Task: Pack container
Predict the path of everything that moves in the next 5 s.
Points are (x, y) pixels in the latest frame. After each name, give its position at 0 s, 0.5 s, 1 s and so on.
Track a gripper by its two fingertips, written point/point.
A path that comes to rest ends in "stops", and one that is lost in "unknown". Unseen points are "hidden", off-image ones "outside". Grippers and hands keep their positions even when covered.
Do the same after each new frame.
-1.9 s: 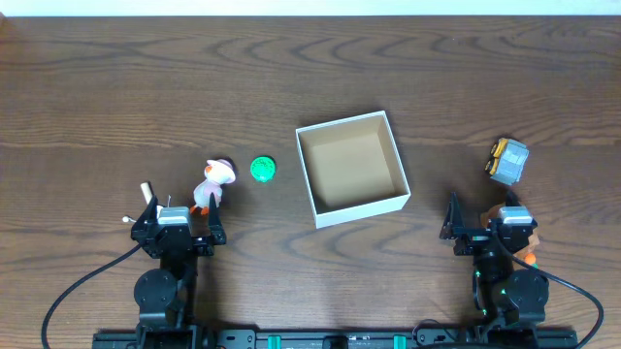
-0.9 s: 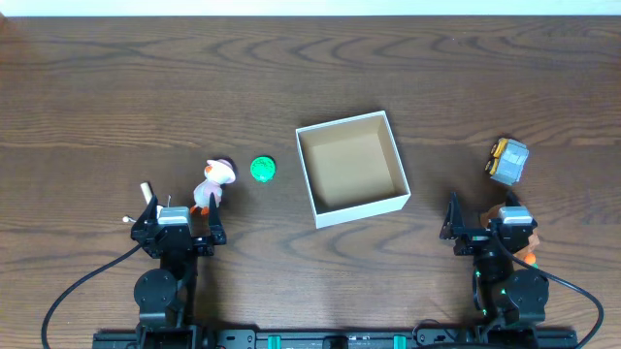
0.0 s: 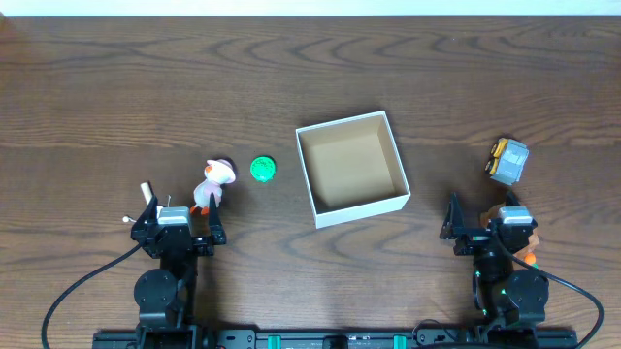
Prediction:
brown plush animal with orange fruit: (511, 235) (511, 235) (511, 235) hidden (511, 235) (511, 235) (511, 236) (493, 213) (449, 151) (391, 137) (368, 159)
robot's left gripper: (158, 198)/(210, 195) (159, 200)/(210, 195) (154, 204)/(206, 195) (168, 204)/(217, 194) (171, 205)/(220, 196) stops
robot's right gripper: (452, 194)/(505, 194) (452, 195)/(504, 194) (455, 204)/(508, 205) (475, 203)/(531, 213) (486, 214)/(539, 221) (492, 222)/(545, 224) (484, 227)/(531, 225) (498, 228)/(514, 228) (473, 157)/(489, 156) (369, 123)/(384, 123) (355, 149)/(377, 151)

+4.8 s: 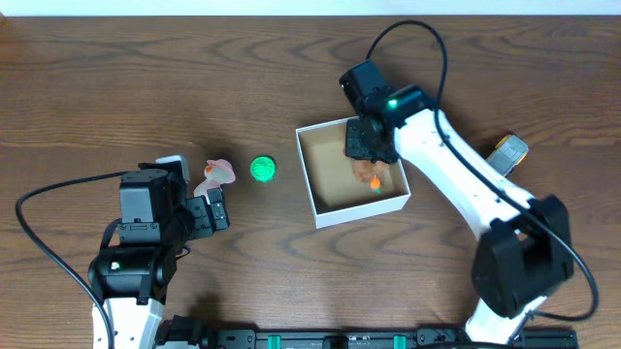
white cardboard box: (353, 169) (353, 169) (353, 169) (353, 169) (353, 169) (352, 169) (346, 169) (342, 170) stops
brown plush animal with orange fruit: (367, 162) (371, 154) (371, 145) (366, 162) (361, 158) (358, 157) (355, 159) stops
robot's right gripper: (359, 148)/(374, 149) (356, 136)/(385, 138) (368, 129)/(395, 131) (345, 152)/(381, 151) (349, 144)/(388, 144) (441, 143)/(470, 148) (414, 186)/(442, 190) (390, 185)/(419, 186) (417, 150)/(457, 160) (523, 115)/(556, 155) (503, 138)/(536, 172)

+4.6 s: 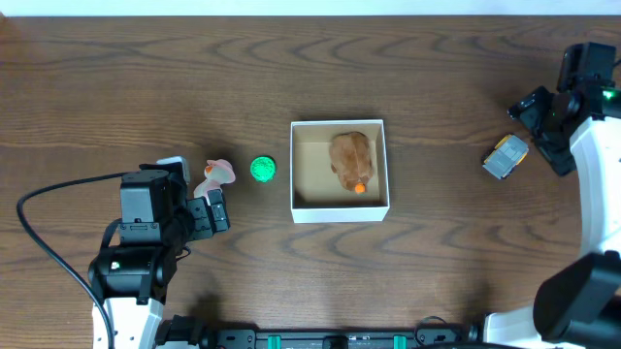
grey and yellow toy truck: (506, 157) (506, 157) (505, 157) (501, 158) (497, 159) (456, 145) (351, 123) (321, 146) (319, 160) (315, 161) (312, 162)
robot's right gripper: (524, 118)/(556, 159) (501, 138)/(535, 172) (495, 146)/(525, 171) (500, 150)/(519, 166) (500, 151)/(517, 165) (451, 123)/(473, 131) (331, 133)/(354, 132) (316, 143)/(337, 143) (308, 164)/(329, 161) (310, 160)/(332, 159) (305, 151)/(341, 148)

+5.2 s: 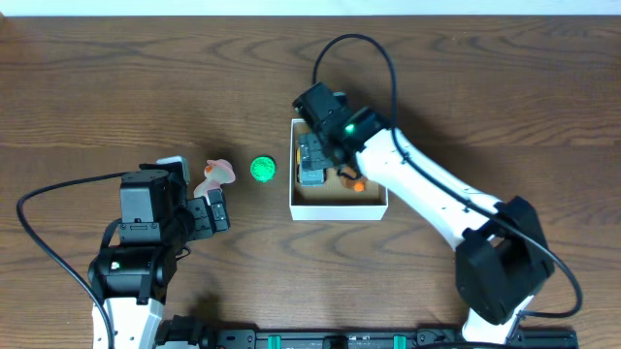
pink and white toy duck: (213, 185) (213, 185) (214, 186) (214, 186) (260, 169) (303, 160) (327, 180) (337, 191) (341, 196) stops
robot's left gripper: (173, 207)/(222, 198) (170, 171)/(221, 167) (192, 187)/(235, 188) (209, 194)/(222, 194) (220, 176)/(221, 176) (301, 164)/(301, 165) (298, 162)/(331, 190) (227, 133)/(277, 143) (221, 159)/(264, 155) (230, 168)/(272, 163) (240, 170)/(282, 169)
robot's right gripper: (311, 150)/(353, 146) (444, 110)/(497, 129) (450, 129)/(500, 149) (450, 130)/(500, 149) (450, 131)/(500, 149) (450, 126)/(500, 144) (451, 128)/(501, 146) stops

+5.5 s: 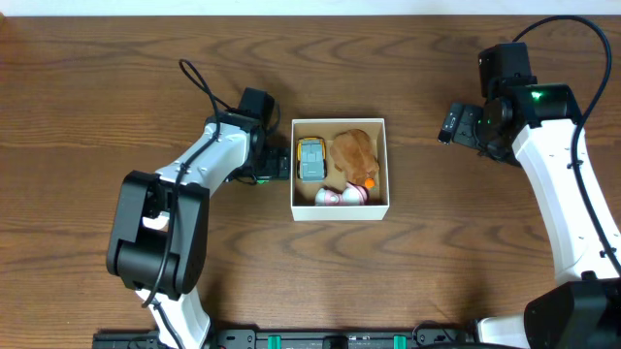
round green ridged toy: (261, 171) (255, 172) (254, 172) (282, 180) (310, 188) (308, 195) stops
robot's left gripper: (236, 174)/(278, 173) (240, 172)/(265, 170) (241, 173)/(262, 172) (259, 148)/(283, 150) (314, 167)/(339, 180) (279, 146)/(326, 167) (126, 189)/(165, 153) (147, 217)/(165, 174) (129, 190)/(159, 155) (135, 202)/(174, 180) (143, 200)/(168, 186)

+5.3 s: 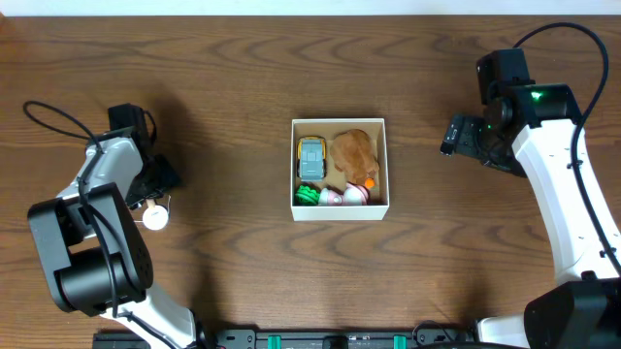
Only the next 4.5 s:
white rattle drum with wooden handle: (151, 209) (151, 209) (153, 209) (160, 209) (198, 198) (260, 170) hidden (327, 180) stops
robot's left gripper: (142, 200)/(167, 186) (144, 199)/(161, 187) (147, 198)/(159, 190) (151, 196)/(155, 193) (176, 169)/(181, 168) (283, 133)/(288, 134) (334, 150)/(346, 158) (272, 119)/(320, 136) (186, 115)/(238, 114) (135, 151)/(192, 137)
robot's right gripper: (454, 147)/(506, 164) (454, 149)/(506, 165) (454, 149)/(506, 165) (454, 149)/(506, 165) (477, 142)/(526, 165) (516, 148)/(565, 176) (512, 151)/(562, 177) (485, 136)/(537, 152) (449, 107)/(502, 115) (469, 124)/(531, 133)

